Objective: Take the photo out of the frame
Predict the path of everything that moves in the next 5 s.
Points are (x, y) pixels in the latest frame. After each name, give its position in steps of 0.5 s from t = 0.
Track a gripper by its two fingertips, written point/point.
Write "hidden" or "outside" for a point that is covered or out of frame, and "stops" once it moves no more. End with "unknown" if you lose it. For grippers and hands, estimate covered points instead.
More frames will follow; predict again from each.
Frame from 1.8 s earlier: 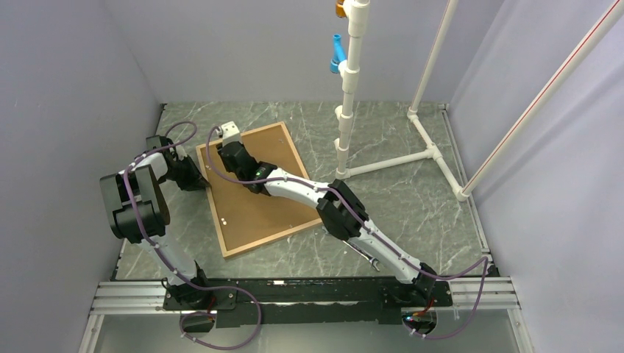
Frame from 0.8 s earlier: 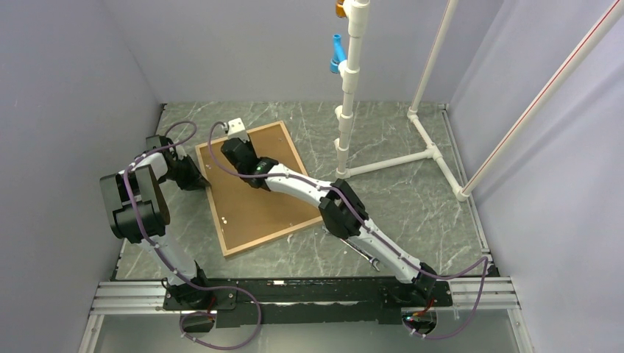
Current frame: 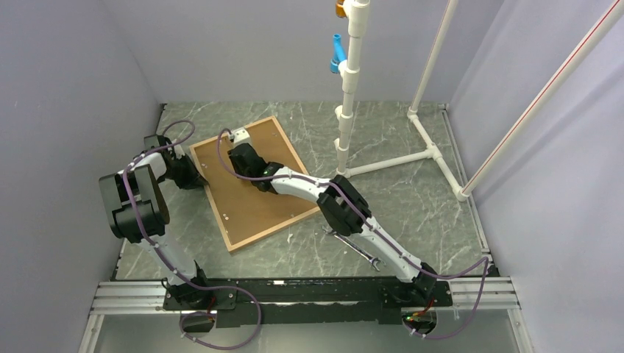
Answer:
robot's left gripper: (205, 184)/(207, 183) (193, 184)/(201, 175) (191, 173)/(199, 165) (195, 169)/(202, 162) (195, 169)/(202, 163) (195, 167)/(203, 161) (196, 160)/(206, 154) (200, 174)/(210, 169) (202, 207)/(215, 195) (209, 207)/(217, 198) (212, 206)/(215, 203)
robot's right gripper: (237, 166)/(244, 163) (238, 164)/(245, 161) (235, 165)/(242, 161) (233, 165)/(238, 160) (224, 177)/(227, 171) (237, 161)/(243, 156) (281, 183)/(288, 178) (314, 194)/(322, 190) (311, 198)/(318, 194) (308, 203)/(315, 198) (305, 205)/(312, 200)

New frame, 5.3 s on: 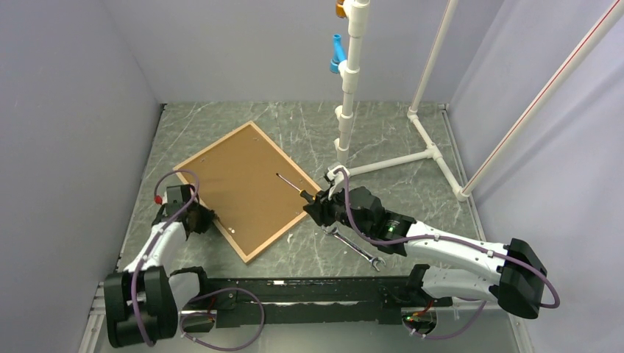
wooden picture frame: (249, 187) (249, 189) (249, 189) (249, 189) (249, 189) (249, 189) (245, 192) (232, 201) (224, 211) stops
black and yellow screwdriver: (298, 190) (301, 187) (327, 182) (348, 183) (350, 185) (351, 186) (352, 186) (350, 184) (352, 184) (351, 184) (338, 190)
robot's left gripper: (213, 220)/(215, 216) (223, 216)/(237, 208) (264, 211)/(284, 215) (273, 209)/(292, 217) (279, 213)/(296, 221) (282, 221)/(297, 228) (294, 222)/(295, 223) (298, 212)/(298, 212) (287, 192)/(287, 192) (280, 178)/(296, 168) (256, 141)/(279, 139)
robot's right gripper: (304, 206)/(311, 201) (306, 204)/(313, 199) (330, 198)/(338, 195) (351, 201)/(359, 199) (351, 203)/(360, 201) (352, 204)/(361, 202) (352, 205)/(361, 202) (351, 202)/(360, 200) (354, 201)/(363, 199) (353, 202)/(362, 200) (339, 205)/(348, 202)

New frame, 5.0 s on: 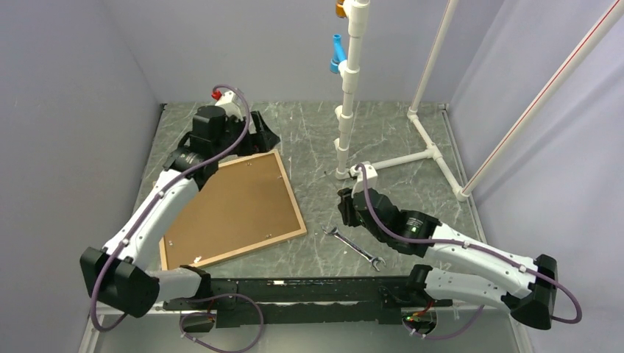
robot's left gripper: (257, 142)/(280, 139) (257, 160)/(276, 166) (239, 161)/(258, 158) (223, 159)/(233, 150) (222, 165)/(231, 156) stops
robot's right gripper: (340, 205)/(348, 202) (307, 219)/(315, 214) (294, 211)/(302, 207) (294, 204)/(302, 200) (295, 204)/(303, 201) (293, 207)/(301, 203) (291, 204)/(298, 201) (288, 204)/(295, 200) (300, 188)/(308, 184) (348, 203)/(357, 202) (390, 208)/(398, 211)

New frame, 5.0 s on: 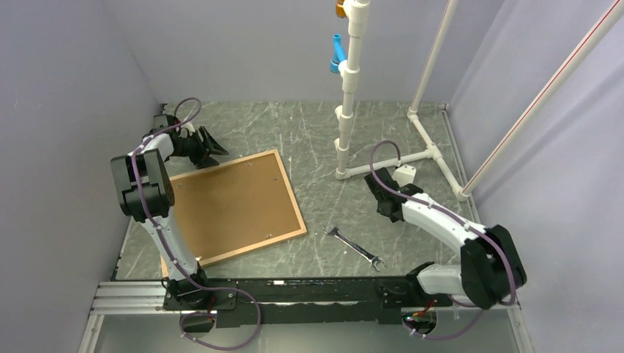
wooden picture frame: (227, 208) (227, 208) (227, 208) (227, 208) (227, 208) (227, 208) (227, 208) (227, 208) (227, 207) (227, 207) (236, 199)
robot's left gripper: (219, 162)/(228, 153) (219, 162)/(228, 152) (219, 161)/(228, 152) (217, 155)/(226, 146) (218, 154)/(226, 145) (220, 155)/(229, 145) (215, 149)/(227, 142) (192, 197)/(211, 184) (183, 227)/(204, 207) (179, 240)/(196, 213) (208, 247)/(216, 220)
robot's right gripper: (390, 208)/(398, 211) (382, 206)/(398, 210) (354, 195)/(377, 193) (289, 240)/(302, 220) (259, 265)/(262, 241) (250, 266)/(252, 242) (251, 262)/(253, 238) (247, 262)/(249, 245) (243, 254)/(245, 238) (243, 251)/(244, 245) (248, 246)/(250, 240)

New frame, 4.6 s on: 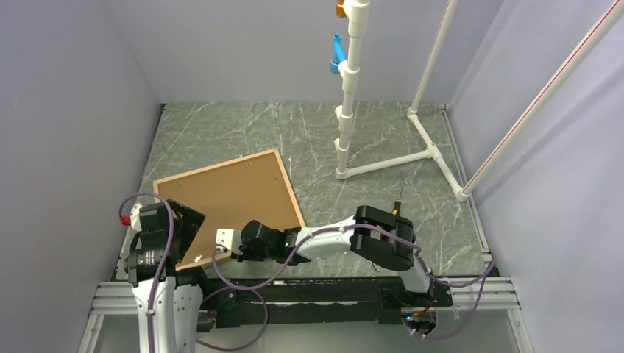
wooden picture frame: (227, 207) (240, 196) (241, 196) (241, 196) (242, 196) (243, 197) (243, 197) (244, 194) (246, 191) stops
robot's left gripper: (187, 242)/(202, 215) (213, 247)/(219, 220) (218, 240)/(224, 215) (207, 230)/(220, 207) (215, 233)/(225, 213) (204, 240)/(214, 216) (217, 250)/(221, 223) (221, 250)/(225, 223) (217, 235)/(222, 213) (217, 228)/(219, 220) (210, 226)/(212, 219)
robot's right gripper: (243, 251)/(244, 245) (248, 244)/(250, 238) (248, 244)/(250, 239) (245, 239)/(247, 234) (246, 238)/(248, 233) (246, 238)/(248, 233) (246, 237)/(248, 232) (245, 231)/(247, 227) (245, 229)/(247, 225) (246, 226)/(248, 221) (240, 235)/(248, 216)

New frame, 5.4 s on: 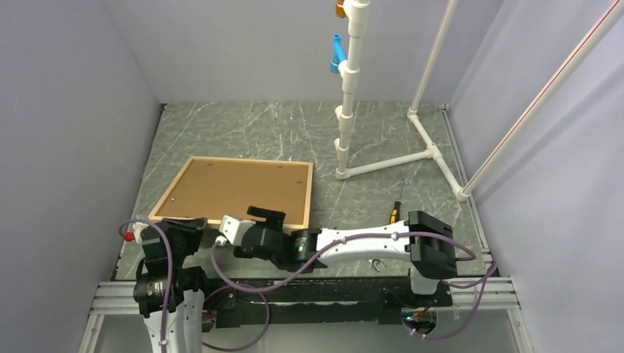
wooden picture frame: (241, 191) (237, 192) (232, 193) (230, 192) (222, 189) (225, 174) (250, 145) (258, 137) (248, 154) (243, 164) (242, 163)
robot's left gripper: (202, 225)/(204, 218) (200, 228)/(202, 221) (192, 228)/(198, 216) (127, 207)/(154, 185) (115, 213)/(147, 189) (125, 204)/(155, 182) (129, 198)/(159, 176) (131, 198)/(160, 177) (132, 199)/(161, 178) (139, 196)/(167, 176) (162, 154)/(187, 138)
robot's right gripper: (256, 236)/(265, 211) (267, 228)/(268, 213) (261, 218)/(261, 213) (257, 208)/(256, 202) (248, 206)/(249, 199) (256, 178)/(258, 172) (272, 149)/(276, 144) (273, 141)/(279, 137) (254, 150)/(260, 149) (266, 158)/(271, 159) (264, 159)/(267, 162)

